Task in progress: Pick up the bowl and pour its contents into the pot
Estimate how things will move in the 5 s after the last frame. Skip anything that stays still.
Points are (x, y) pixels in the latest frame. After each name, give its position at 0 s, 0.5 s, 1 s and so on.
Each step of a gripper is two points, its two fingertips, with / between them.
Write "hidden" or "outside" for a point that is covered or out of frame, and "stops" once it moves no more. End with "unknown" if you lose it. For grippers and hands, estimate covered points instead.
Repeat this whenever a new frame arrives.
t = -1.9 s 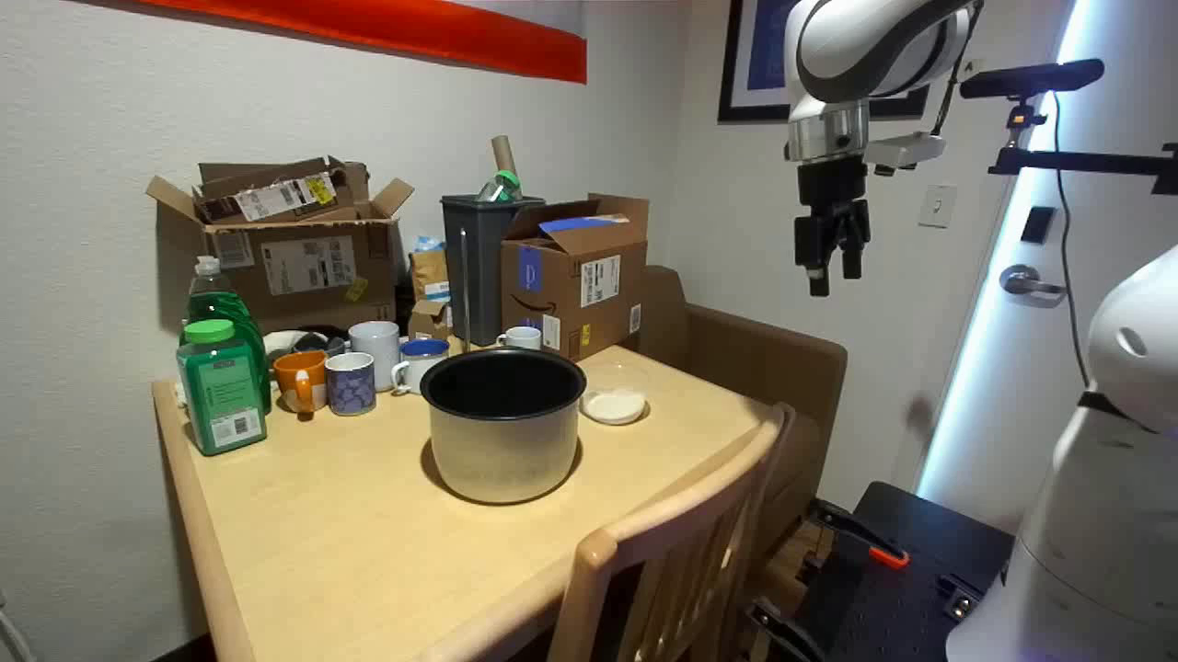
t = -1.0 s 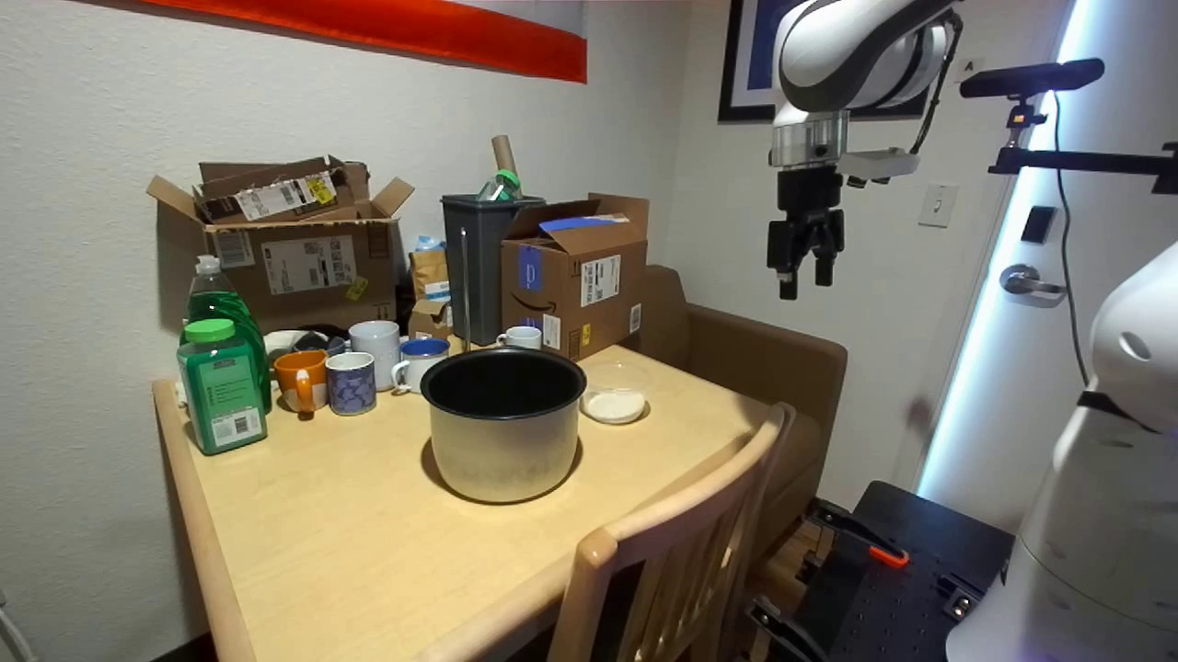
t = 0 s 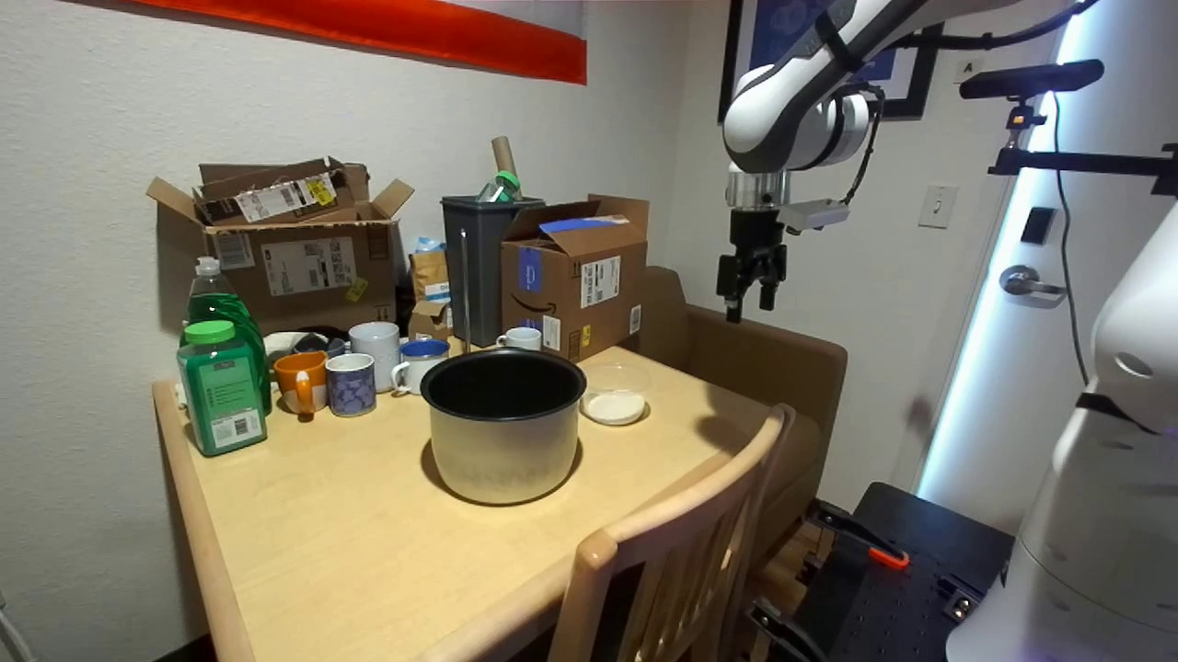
gripper: (765, 308)/(735, 320) (719, 312)/(691, 329) (692, 325)/(659, 344) (681, 322)/(647, 339) (680, 318)/(647, 335) (670, 320)/(638, 335) (657, 339)/(633, 356) (643, 362)/(619, 378) (640, 376)/(625, 386) (632, 379)/(629, 380) (628, 373)/(627, 374)

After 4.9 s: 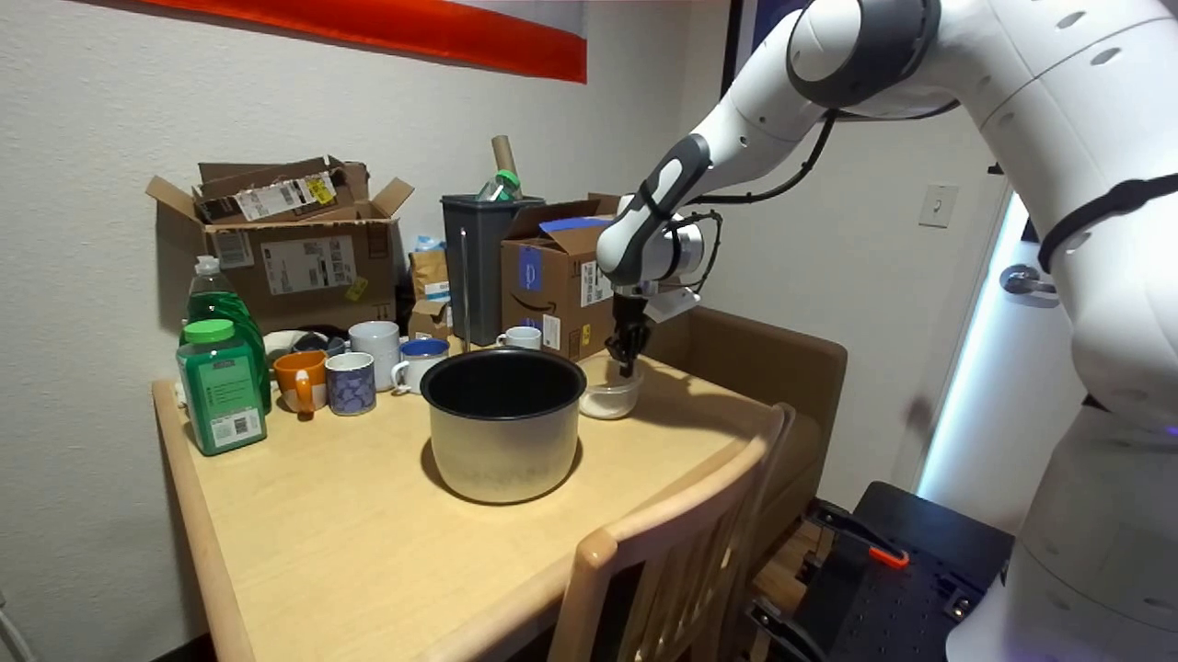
clear plastic bowl: (607, 388) (610, 381) (613, 367) (617, 340) (620, 314) (610, 297) (596, 289) (582, 289) stops
gripper: (628, 374)/(626, 375) (631, 368)/(629, 369) (631, 357)/(630, 358) (635, 331)/(634, 331) (639, 298)/(637, 299) (631, 274)/(630, 276) (617, 263)/(616, 265) (601, 260)/(600, 261) (595, 261)/(594, 263) (594, 262)/(593, 264) (592, 252)/(591, 255)

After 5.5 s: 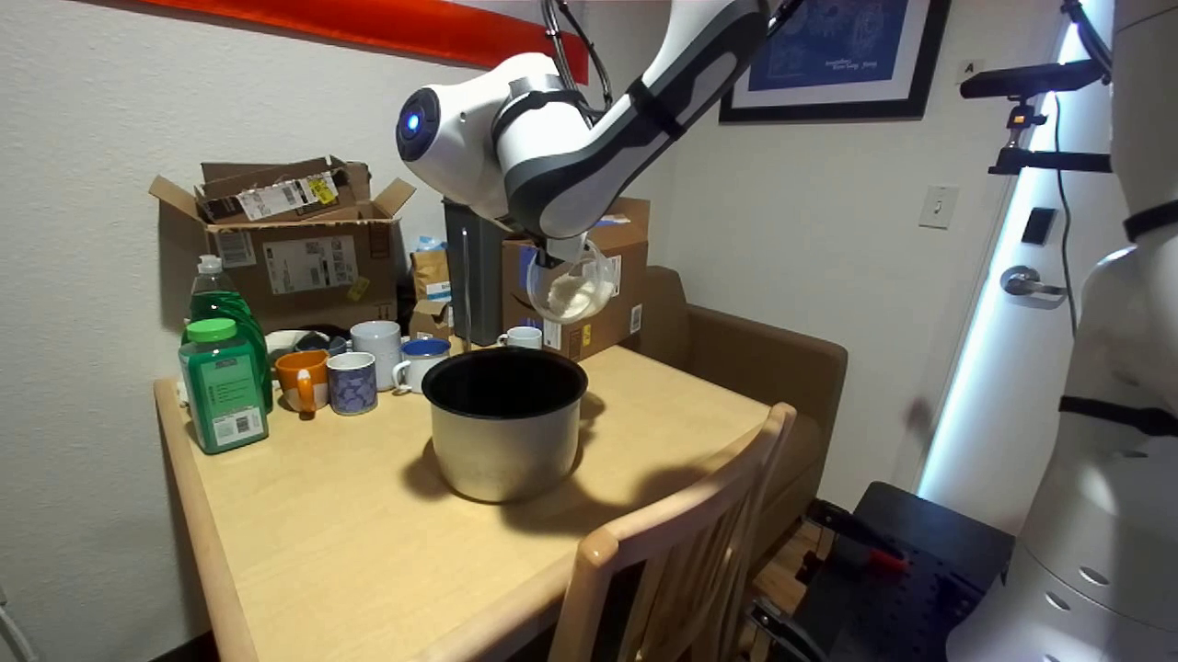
clear plastic bowl: (571, 283) (562, 284) (553, 285) (550, 285) (550, 283) (548, 281) (546, 282) (544, 284) (543, 284) (541, 279) (539, 275)
gripper: (584, 244)/(583, 247) (572, 243)/(571, 246) (564, 244)/(563, 247) (563, 244)/(562, 248) (563, 242)/(562, 245) (561, 241)/(560, 244) (558, 239)/(557, 243) (557, 240)/(556, 243) (554, 244)/(553, 247) (549, 246)/(549, 249) (551, 235)/(550, 238)

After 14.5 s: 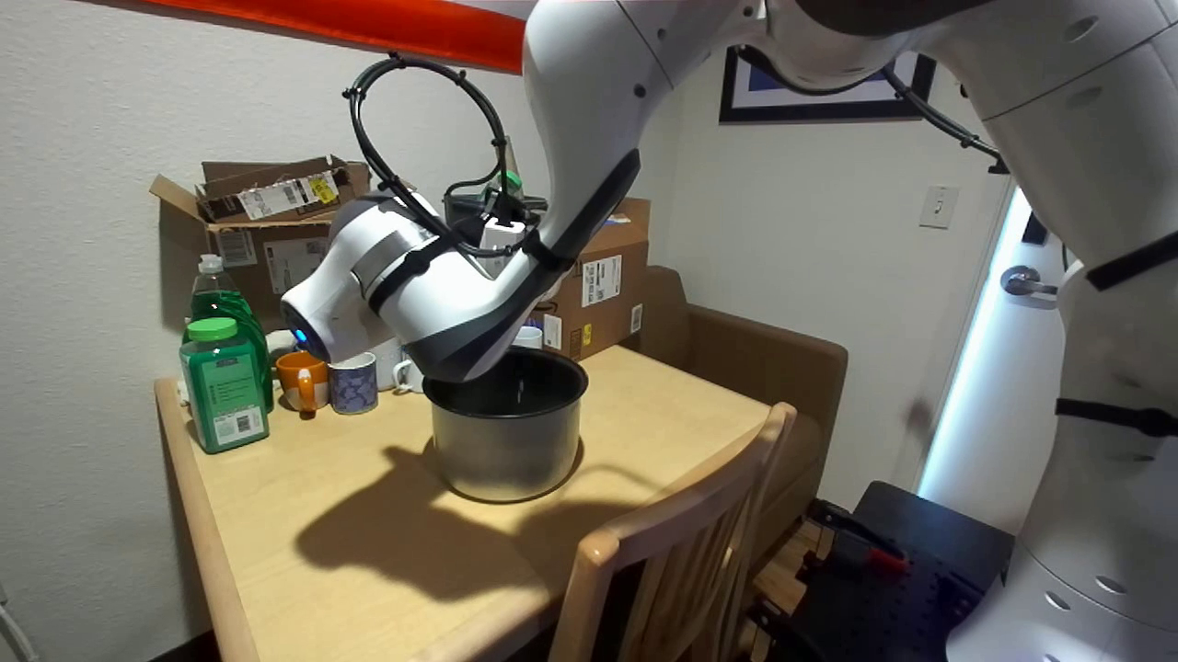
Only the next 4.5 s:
clear plastic bowl: (519, 278) (519, 279) (519, 279) (520, 279) (528, 270) (537, 262) (550, 268) (566, 276) (601, 317) (622, 362)
gripper: (534, 218)/(534, 221) (534, 219)/(533, 221) (535, 218)/(535, 221) (535, 217)/(535, 220) (534, 219)/(534, 221) (537, 215)/(537, 218) (545, 221)/(545, 223) (582, 244)/(581, 246) (620, 286)/(619, 288) (647, 340)/(645, 342)

